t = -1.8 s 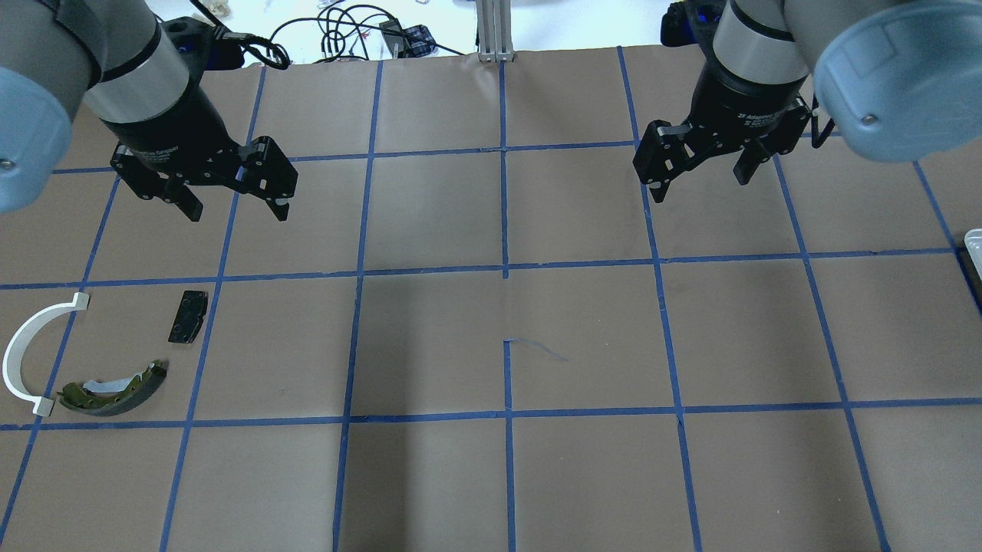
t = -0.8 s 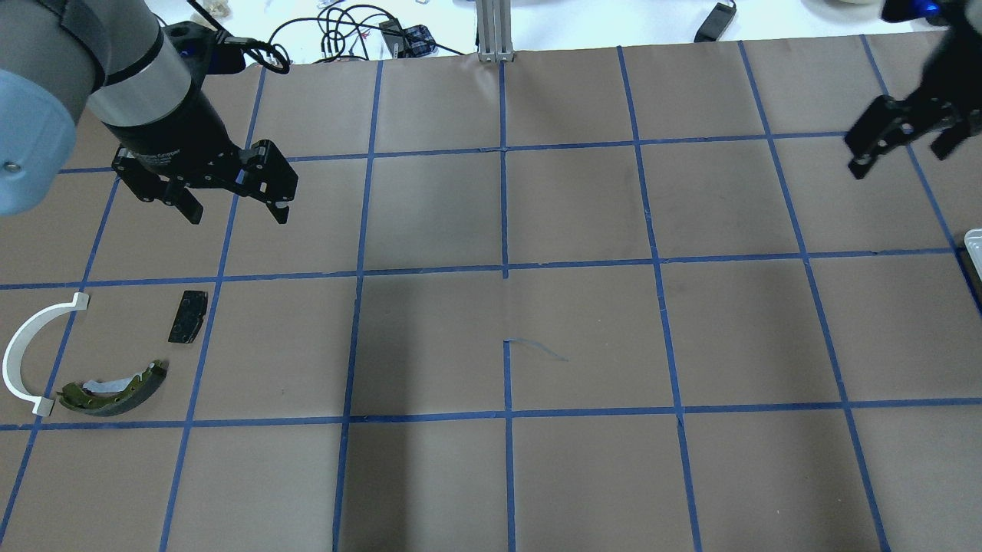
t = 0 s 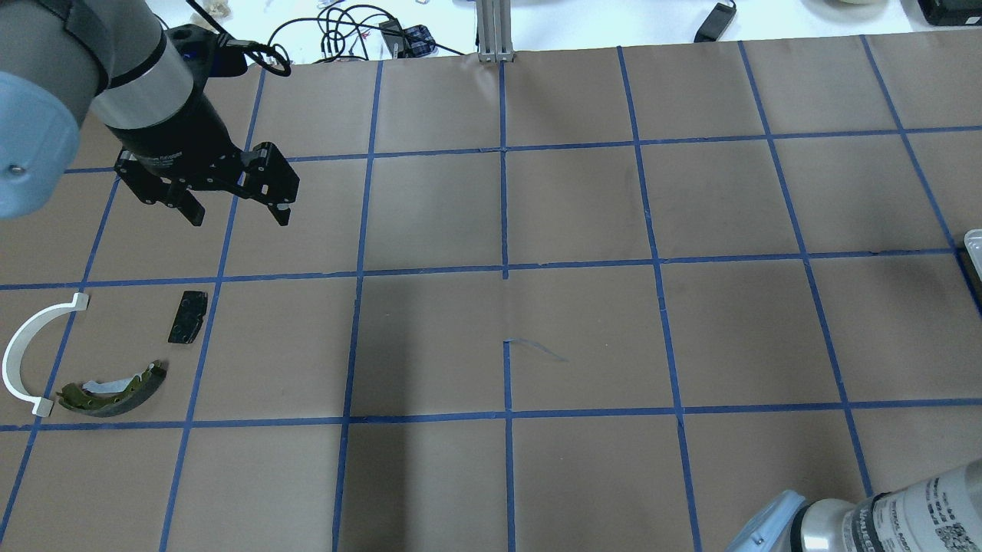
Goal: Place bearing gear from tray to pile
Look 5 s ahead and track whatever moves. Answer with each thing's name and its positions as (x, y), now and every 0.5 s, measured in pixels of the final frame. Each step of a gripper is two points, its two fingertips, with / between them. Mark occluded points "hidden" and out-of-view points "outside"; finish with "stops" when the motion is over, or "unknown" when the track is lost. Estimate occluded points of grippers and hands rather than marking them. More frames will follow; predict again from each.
robot's right gripper: outside outside outside outside outside outside outside outside outside (818, 217)/(833, 215) (634, 239)/(650, 238)

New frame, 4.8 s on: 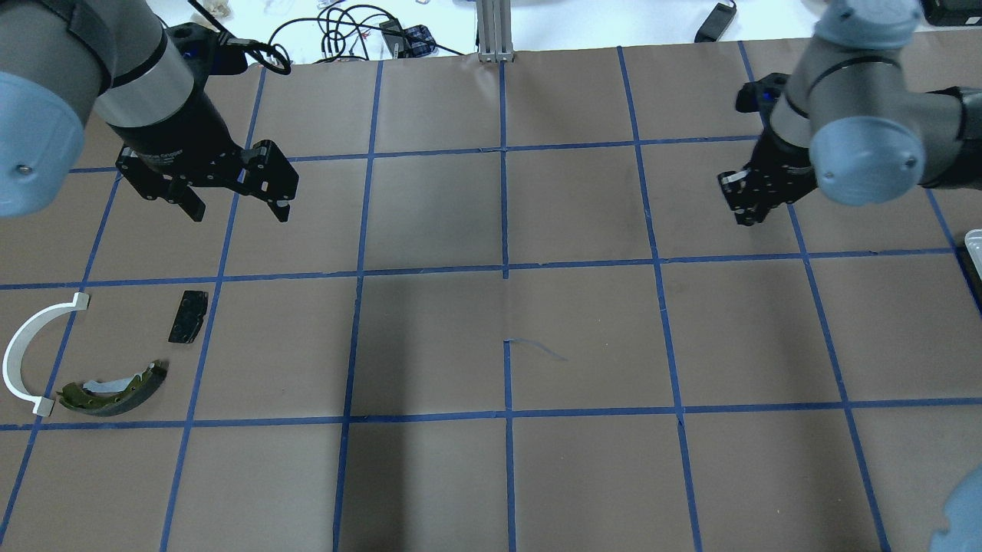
small black bearing gear: (747, 219) (605, 264) (501, 300) (486, 314) stops
robot's left gripper: (206, 216)/(283, 216) (203, 214)/(280, 214) (200, 213)/(278, 212) (201, 211)/(278, 211) (207, 212)/(283, 208) (274, 227)/(343, 218) (370, 237)/(431, 231) (417, 267)/(475, 264) (440, 292)/(496, 285) (458, 308)/(510, 298) (464, 322)/(501, 315)
robot's right gripper: (694, 224)/(710, 223) (548, 279)/(564, 278) (493, 306)/(508, 304) (493, 305)/(514, 302) (570, 236)/(629, 227) (766, 195)/(833, 187) (930, 211)/outside outside outside outside outside

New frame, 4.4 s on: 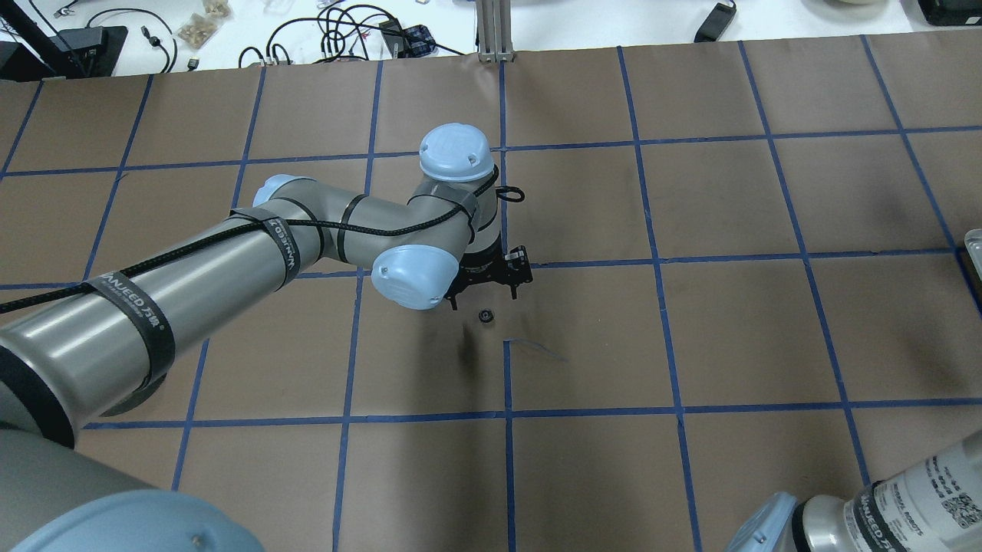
small black bearing gear: (486, 316) (486, 316) (486, 316) (471, 307) (409, 268) (340, 231) (149, 235) (112, 267) (125, 295) (145, 321) (153, 325)
small black bearing gear: hidden hidden hidden hidden hidden hidden (708, 228) (555, 261) (489, 283) (460, 290) (460, 290)
robot's left gripper: (456, 305)/(509, 295) (463, 321)/(503, 314) (471, 321)/(496, 316) (473, 311)/(486, 309) (405, 258)/(419, 256) (261, 220)/(276, 220) (140, 233)/(155, 234) (108, 267)/(121, 268) (127, 306)/(139, 307) (137, 322)/(150, 322) (127, 319)/(159, 321)
robot's right gripper: outside outside outside outside outside (879, 209)/(888, 206) (710, 226)/(719, 226) (551, 264)/(560, 265) (474, 290)/(482, 292) (458, 287)/(493, 295) (522, 247)/(581, 253)

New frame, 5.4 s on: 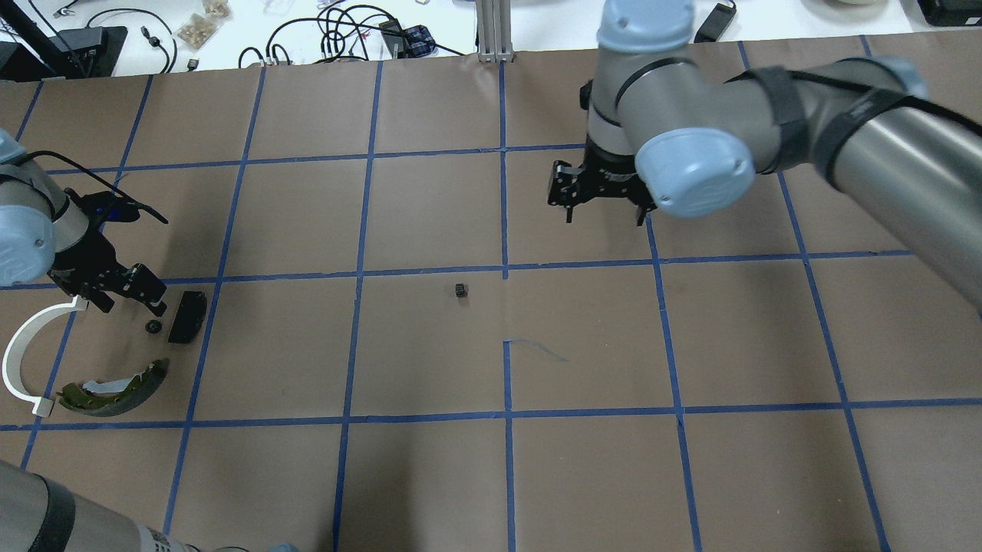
small black bearing gear: (460, 290) (460, 290) (460, 290) (460, 290) (460, 290) (460, 290) (460, 290) (450, 282) (362, 222) (183, 196) (91, 233)
robot's left gripper: (114, 297)/(163, 301) (164, 227)/(220, 228) (301, 215)/(358, 213) (403, 240)/(457, 242) (433, 268)/(484, 270) (438, 289)/(482, 291) (446, 293)/(475, 294) (453, 286)/(461, 287) (364, 227)/(372, 228) (171, 197)/(180, 197) (88, 240)/(96, 239)
robot's right gripper: (604, 198)/(673, 199) (646, 142)/(729, 138) (658, 97)/(742, 91) (662, 118)/(742, 107) (671, 132)/(754, 121) (688, 133)/(772, 126) (688, 139)/(772, 132) stops

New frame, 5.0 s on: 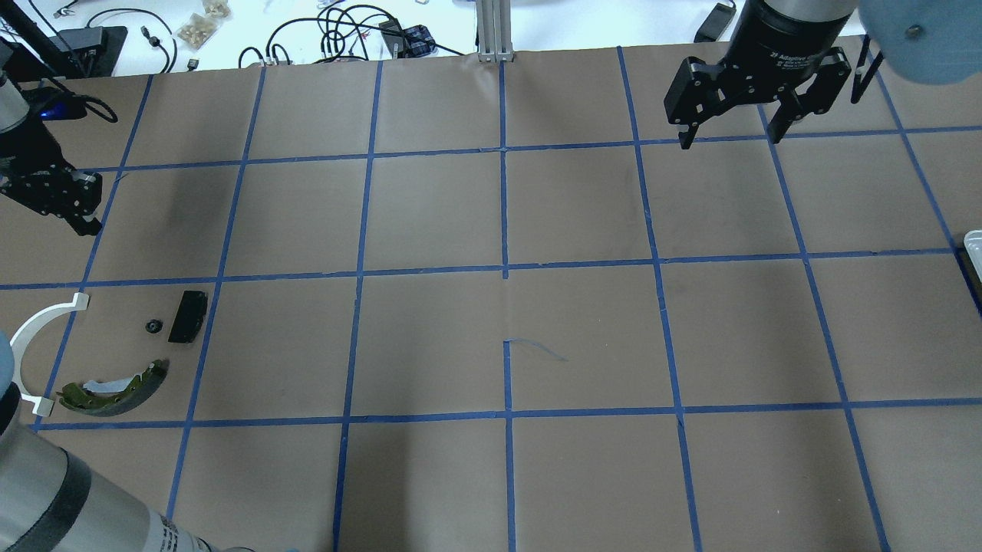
small black bearing gear: (89, 230) (113, 267) (132, 296) (133, 308) (135, 316) (136, 320) stops
robot's left gripper: (88, 236)/(96, 236) (113, 274)/(120, 273) (132, 299)/(140, 298) (133, 310)/(140, 309) (134, 319)/(142, 319) (132, 324)/(140, 323) (126, 326)/(134, 326) (122, 326)/(141, 325) (110, 300)/(144, 299) (112, 199)/(163, 199) (194, 147)/(264, 152)

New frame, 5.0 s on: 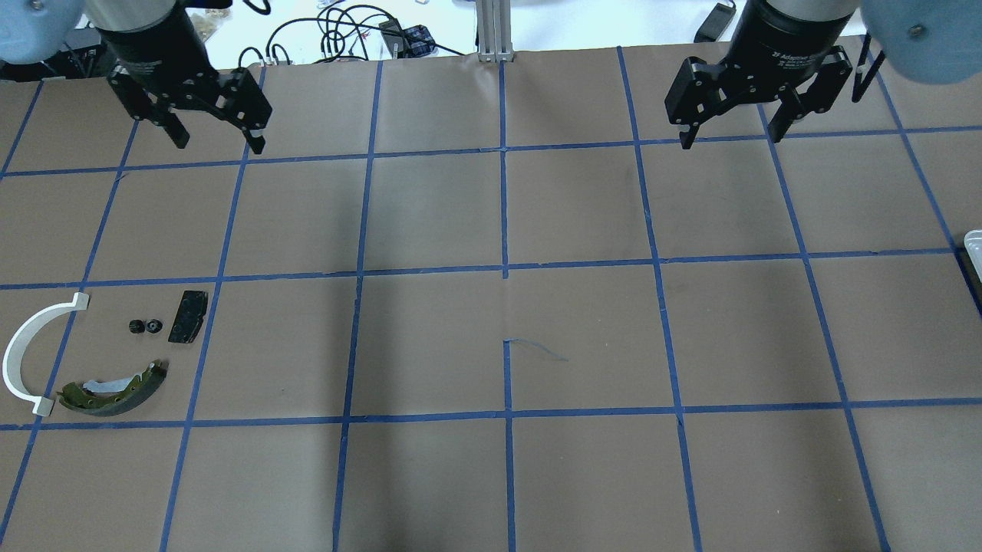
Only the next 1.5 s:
robot's left gripper: (187, 146)/(257, 151) (239, 186)/(313, 195) (222, 205)/(297, 215) (215, 213)/(290, 223)

